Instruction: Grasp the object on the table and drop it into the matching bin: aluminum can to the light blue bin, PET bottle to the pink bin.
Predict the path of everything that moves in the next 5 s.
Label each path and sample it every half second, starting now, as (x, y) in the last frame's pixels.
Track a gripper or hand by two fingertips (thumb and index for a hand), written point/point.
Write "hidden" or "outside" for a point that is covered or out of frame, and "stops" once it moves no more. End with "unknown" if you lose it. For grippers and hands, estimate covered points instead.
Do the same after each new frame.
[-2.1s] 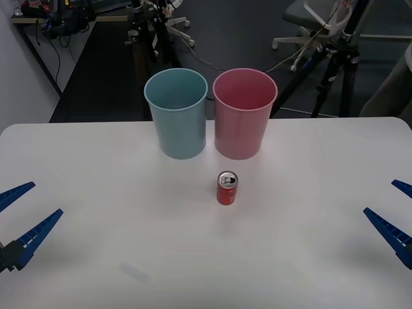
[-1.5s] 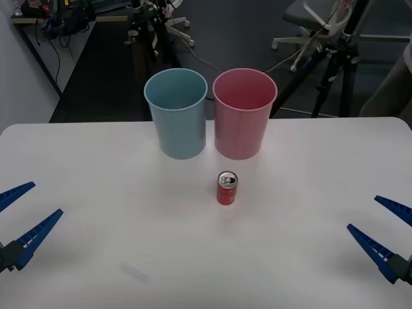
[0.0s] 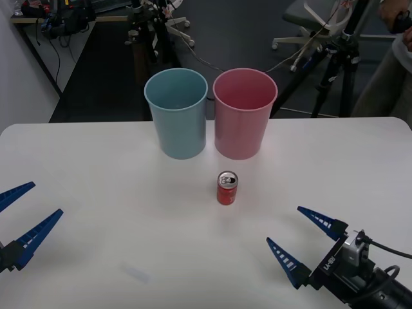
hand on the left: (391, 7)/(381, 13) (385, 8)/(375, 14) (380, 10)/(370, 17) (377, 9)/(368, 18) (376, 8)/(367, 17) (376, 8)/(367, 16) (375, 7)/(367, 16) stops
hand on the right: (410, 32)/(405, 36) (408, 27)/(399, 29) (405, 24)/(394, 24) (401, 22)/(390, 22) (398, 20)/(388, 21) (396, 18)/(386, 19) (395, 16)/(384, 17) (395, 14)/(384, 15) stops
robot's right gripper: (273, 239)/(301, 211) (252, 232)/(281, 207) (233, 223)/(265, 200) (221, 213)/(251, 192) (218, 203)/(248, 182) (212, 199)/(241, 179) (209, 196)/(238, 176) (206, 193)/(236, 174) (205, 193)/(234, 174) (212, 188)/(227, 178) (217, 183)/(219, 182)

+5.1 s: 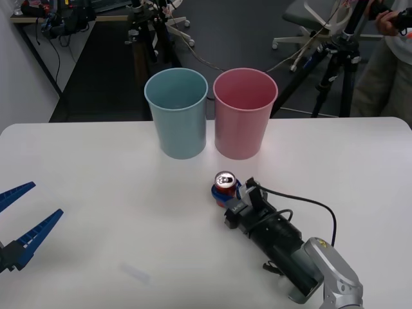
red aluminum can: (225, 189) (228, 170) (231, 148) (225, 105) (211, 84) (196, 69) (182, 54) (178, 54) (176, 54) hidden hidden
hand on the right: (396, 13)/(384, 14) (401, 7)/(389, 6) (406, 2)/(395, 1) outside outside outside outside outside outside outside outside
robot's right gripper: (217, 183)/(219, 181) (220, 164)/(222, 162) (224, 143)/(226, 142) (214, 98)/(217, 96) (204, 57)/(207, 56) (184, 50)/(187, 49) (176, 47)/(178, 46) (174, 48)/(176, 48) (171, 48)/(174, 48) (153, 53)/(186, 45) (148, 54)/(188, 45)

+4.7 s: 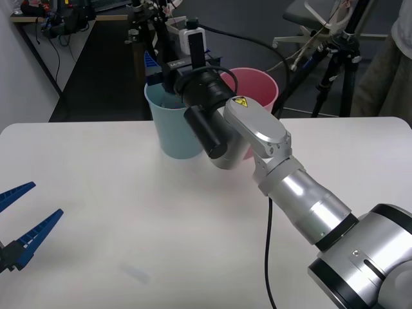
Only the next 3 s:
robot's right gripper: (149, 54)/(189, 45) (148, 55)/(187, 45) (151, 62)/(193, 51) (183, 105)/(222, 86) (247, 146)/(278, 120) (316, 186)/(343, 157) (365, 210)/(388, 178)

